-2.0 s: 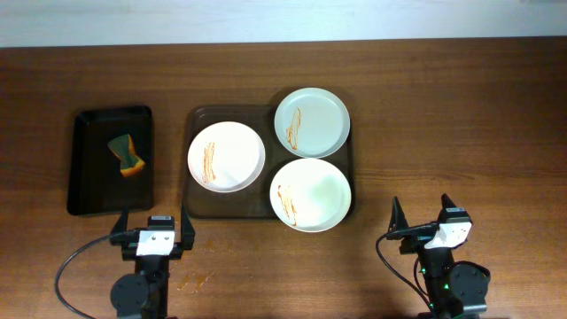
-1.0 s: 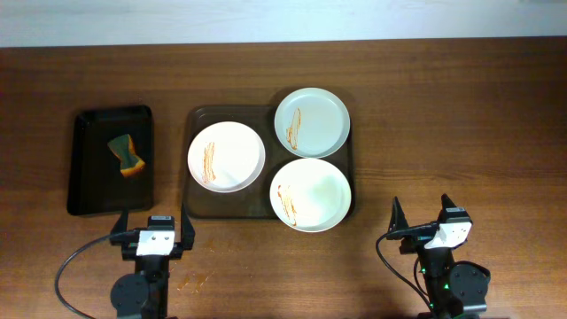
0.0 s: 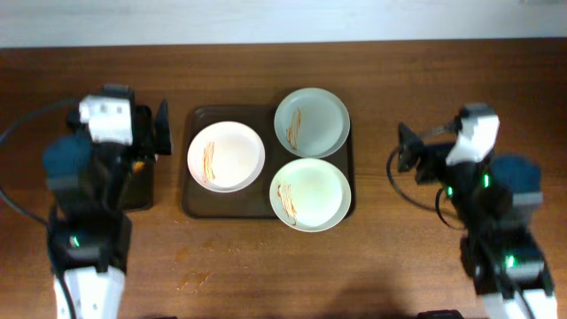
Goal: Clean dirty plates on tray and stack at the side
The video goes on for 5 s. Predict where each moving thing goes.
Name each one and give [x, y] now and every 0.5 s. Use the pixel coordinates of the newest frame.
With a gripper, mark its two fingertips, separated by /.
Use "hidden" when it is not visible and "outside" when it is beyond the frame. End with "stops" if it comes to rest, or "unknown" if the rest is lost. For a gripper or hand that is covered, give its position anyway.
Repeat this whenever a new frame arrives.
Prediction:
green and yellow sponge: [127, 155] [127, 155] [127, 155] [127, 155] [129, 153] [135, 134] [188, 149] [214, 161] [218, 146] [221, 141] [230, 163]
pale pink plate: [226, 157] [226, 157] [225, 157] [222, 159] [223, 158] [225, 154] [226, 151] [227, 150] [229, 145] [229, 143] [228, 152]
left gripper: [92, 103]/[165, 99] [106, 74]/[136, 98] [106, 77]/[118, 109] [120, 105]/[130, 132] [124, 143]/[130, 155] [130, 125]/[131, 140] [187, 141]/[183, 154] [215, 155]/[209, 167] [222, 141]/[215, 150] [224, 135]/[218, 144] [234, 157]/[226, 166]
right gripper: [400, 168]/[401, 125] [294, 137]/[291, 110] [244, 131]/[241, 116] [253, 159]/[247, 153] [254, 157]/[248, 152] [258, 152]/[252, 146] [260, 147]/[255, 141] stops

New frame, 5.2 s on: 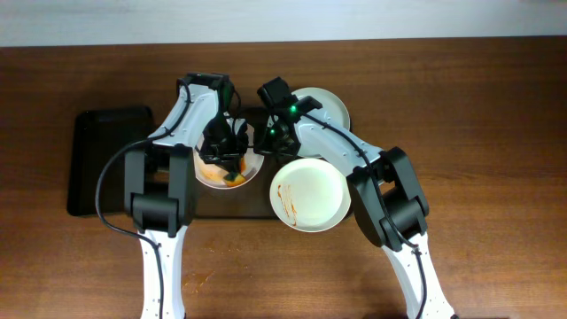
green and yellow sponge: [234, 171] [216, 151] [198, 124] [188, 97] [187, 93] [185, 89] [182, 89] [185, 92] [186, 92] [186, 94] [192, 108]
pale pink plate: [228, 155] [226, 147] [224, 151] [245, 139] [282, 119] [332, 112] [411, 148] stops
pale green plate: [310, 195] [310, 195] [310, 195] [310, 195] [310, 195] [310, 195] [310, 195] [303, 191] [273, 177] [253, 172] [239, 158]
pale blue plate: [312, 122] [312, 122] [312, 122] [312, 122] [312, 122] [312, 122] [312, 122] [312, 120] [314, 110] stops
left gripper: [237, 166]/[229, 175] [218, 145]/[212, 155] [198, 116]/[194, 128] [187, 88]/[185, 100] [187, 84]/[184, 96] [185, 81]/[182, 93] [183, 81]/[179, 93] [186, 83]/[182, 95] [187, 84]/[183, 95] [187, 86]/[183, 97] [193, 99]/[188, 111]
right gripper: [260, 148]/[254, 143] [260, 145]/[255, 140] [258, 147]/[253, 142] [276, 136]/[269, 131] [305, 118]/[297, 113] [351, 114]/[342, 108] [423, 160]/[416, 155] [343, 183]/[336, 178] [313, 169]/[306, 164] [282, 164]/[275, 159] [271, 162]/[265, 157]

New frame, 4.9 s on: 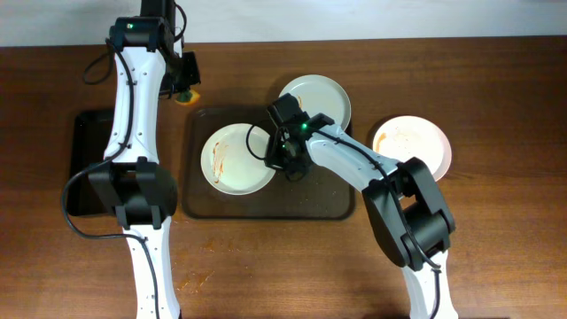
green and yellow sponge: [186, 97] [214, 152] [216, 151] [219, 151] [224, 166] [217, 173] [210, 164] [208, 141] [205, 111] [205, 105] [202, 108]
pale green plate: [239, 159] [237, 158] [234, 158] [232, 158] [231, 161] [232, 162] [231, 163] [243, 154] [264, 139] [276, 111] [243, 155]
left gripper: [187, 88]/[183, 99] [215, 145]/[210, 156] [218, 145]/[213, 155] [221, 145]/[216, 154] [226, 159]/[220, 169] [219, 167]/[213, 177] [212, 158]/[206, 168] [210, 135]/[204, 145] [206, 104]/[202, 115] [206, 97]/[201, 108] [203, 100]/[198, 112]
right gripper: [272, 162]/[266, 157] [269, 161]/[263, 156] [267, 161]/[262, 156] [266, 161]/[260, 156] [265, 163]/[260, 158] [266, 163]/[261, 158] [266, 163]/[260, 157] [277, 156]/[271, 150] [298, 143]/[290, 138] [294, 122]/[284, 119] [269, 161]/[261, 156]

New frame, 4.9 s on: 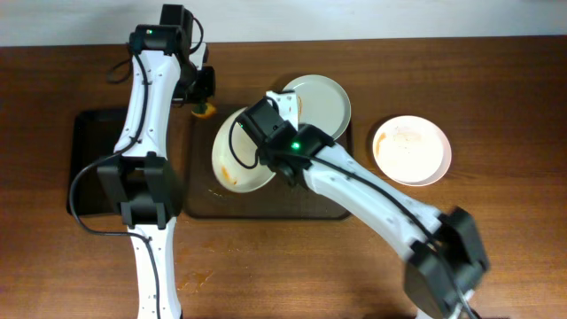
green and yellow sponge: [203, 108] [198, 109] [209, 146] [209, 147] [208, 126] [204, 112] [203, 104] stops
pale green plate: [247, 149] [229, 178] [232, 157] [231, 142] [264, 134] [318, 127] [374, 128] [388, 131] [415, 138] [409, 149] [409, 149]
pale blue plate: [314, 110] [314, 111] [314, 111] [314, 111] [314, 111] [314, 111] [314, 111] [314, 111] [314, 111] [309, 116] [287, 142]
left gripper: [204, 100]/[199, 112] [199, 100]/[195, 112] [210, 139]/[205, 150] [212, 141]/[206, 150] [211, 119]/[205, 129] [206, 104]/[201, 115] [205, 96]/[200, 107] stops
right gripper: [271, 160]/[262, 155] [261, 164]/[255, 159] [263, 156]/[257, 151] [260, 154]/[255, 148] [295, 145]/[289, 139] [355, 132]/[347, 127] [399, 134]/[390, 129] [402, 137]/[394, 132] [411, 131]/[403, 124] [332, 127]/[324, 118] [312, 155]/[305, 149]

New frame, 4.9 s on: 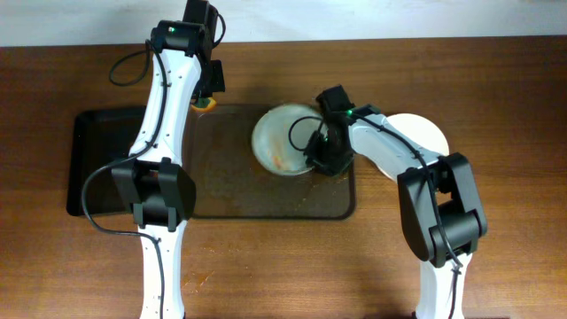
green and yellow sponge: [204, 103] [204, 103] [204, 103] [204, 103] [218, 122] [240, 154] [246, 161] [227, 148] [206, 105] [199, 96] [198, 96]
pale blue plate: [289, 139] [281, 156] [272, 149] [262, 142] [257, 141] [253, 144] [251, 146] [247, 145] [250, 149] [298, 121] [349, 119]
left gripper: [206, 95]/[200, 105] [206, 95]/[200, 105] [206, 95]/[201, 105] [206, 95]/[201, 105] [220, 115]/[214, 125] [243, 148]/[235, 158] [248, 155]/[240, 165] [227, 141]/[222, 152] [206, 97]/[202, 109] [200, 88]/[196, 99] [199, 88]/[195, 99]
right gripper: [314, 159]/[307, 152] [305, 141]/[298, 135] [300, 140]/[293, 134] [294, 139]/[288, 133] [290, 139]/[284, 134] [286, 141]/[280, 135] [284, 141]/[278, 136] [281, 142]/[275, 136] [285, 145]/[279, 139] [318, 127]/[308, 124] [377, 119]/[368, 115]

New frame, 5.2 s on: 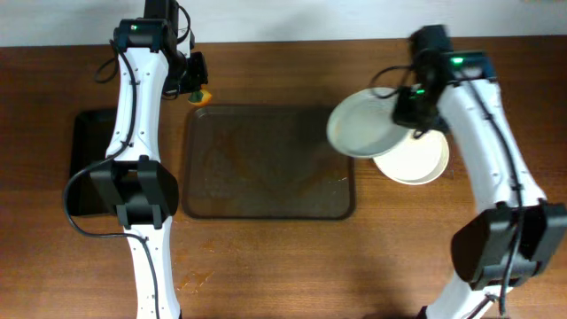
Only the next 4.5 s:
green and yellow sponge: [198, 96] [165, 120] [132, 144] [119, 153] [119, 153] [119, 153] hidden hidden hidden [119, 153]
pale blue plate: [369, 122] [386, 133] [403, 143] [409, 147] stops
left gripper: [199, 88]/[195, 99] [179, 71]/[181, 91] [158, 55]/[167, 84] [151, 49]/[162, 80] [153, 48]/[164, 80] [155, 48]/[165, 80] [162, 96]/[172, 132] [157, 139]/[177, 167] [143, 171]/[180, 184] [129, 202]/[184, 200]
right gripper: [403, 117]/[395, 112] [412, 113]/[410, 97] [422, 108]/[424, 82] [422, 125]/[437, 102] [417, 156]/[448, 145] [412, 187]/[459, 188] [411, 193]/[462, 197] stops

